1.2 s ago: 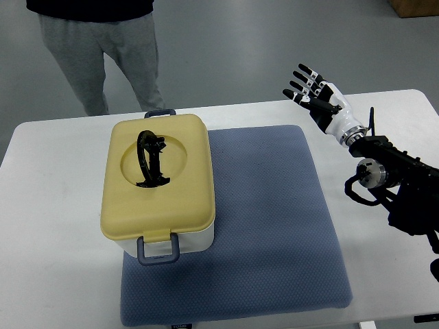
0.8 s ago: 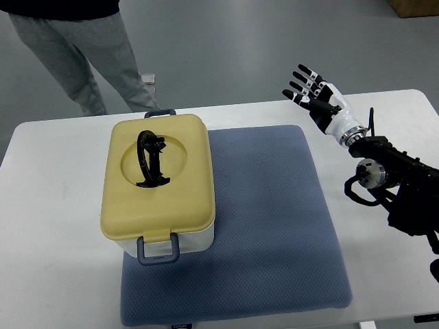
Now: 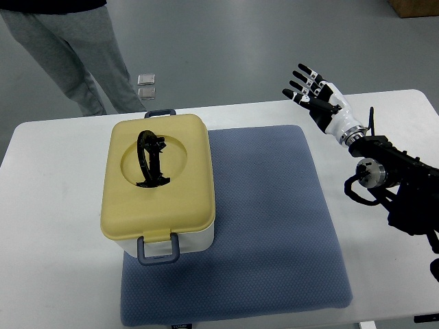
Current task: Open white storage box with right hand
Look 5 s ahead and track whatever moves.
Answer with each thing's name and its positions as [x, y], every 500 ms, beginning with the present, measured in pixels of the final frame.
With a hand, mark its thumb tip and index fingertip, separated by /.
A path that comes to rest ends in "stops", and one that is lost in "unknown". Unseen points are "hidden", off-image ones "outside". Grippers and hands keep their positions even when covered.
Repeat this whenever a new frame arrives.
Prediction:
yellow box lid with black handle: [158, 175] [158, 175] [158, 175] [158, 175] [158, 175] [158, 175] [158, 175] [158, 175] [155, 177] [154, 171] [174, 139]
white and black robot hand: [284, 91]/[300, 66] [282, 82]/[298, 55] [257, 90]/[255, 61] [217, 111]/[183, 78] [177, 132]/[111, 95] [165, 160]/[95, 144] [162, 164]/[102, 158] [156, 159]/[118, 162] [152, 156]/[127, 160] [153, 147]/[134, 151] [176, 112]/[157, 114]

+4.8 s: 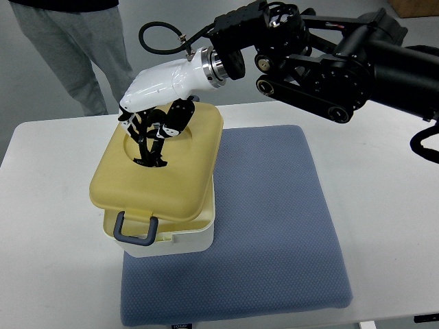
yellow box lid with black handle: [158, 161] [198, 106] [251, 94] [277, 101] [283, 120] [274, 147] [269, 161] stops
white and black robot hand: [157, 136]/[138, 139] [205, 77]/[187, 75] [260, 66]/[244, 66] [286, 77]/[271, 75] [290, 98]/[276, 96] [280, 126]/[266, 126] [272, 145]/[258, 144] [272, 157]/[242, 133] [262, 141]/[230, 98] [252, 99]/[239, 46] [272, 69]/[284, 26]

